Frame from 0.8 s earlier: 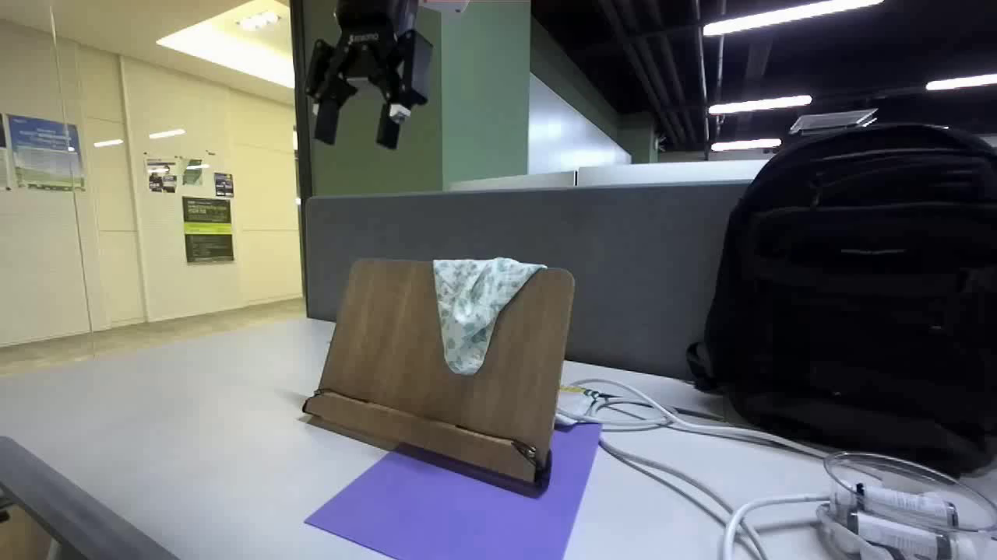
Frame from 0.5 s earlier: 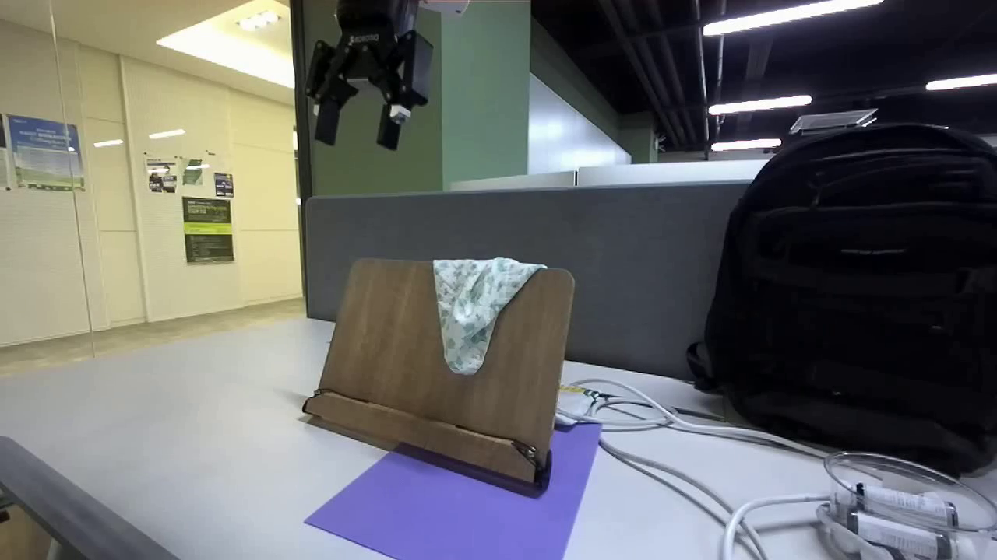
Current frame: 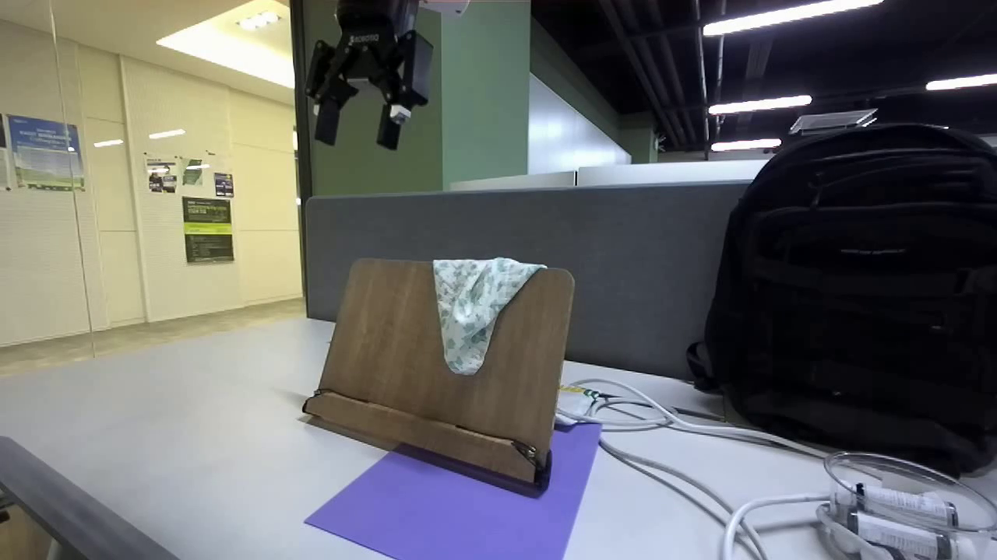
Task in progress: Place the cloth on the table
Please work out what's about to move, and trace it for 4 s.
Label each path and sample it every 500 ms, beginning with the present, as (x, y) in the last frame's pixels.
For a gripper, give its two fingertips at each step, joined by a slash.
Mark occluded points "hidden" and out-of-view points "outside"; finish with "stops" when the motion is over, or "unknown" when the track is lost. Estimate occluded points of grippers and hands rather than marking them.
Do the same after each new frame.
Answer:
floral patterned cloth: (475, 303) (475, 303) (475, 303) (475, 303) (475, 303) (475, 304) (470, 308) (376, 327) (242, 440)
black robot gripper: (324, 142)/(386, 148) (357, 183)/(417, 189) (389, 226)/(445, 233) (412, 270)/(467, 277) (428, 286)/(480, 293) (448, 293)/(479, 298) (449, 299)/(459, 302) (344, 294)/(350, 298) (269, 288)/(283, 294)

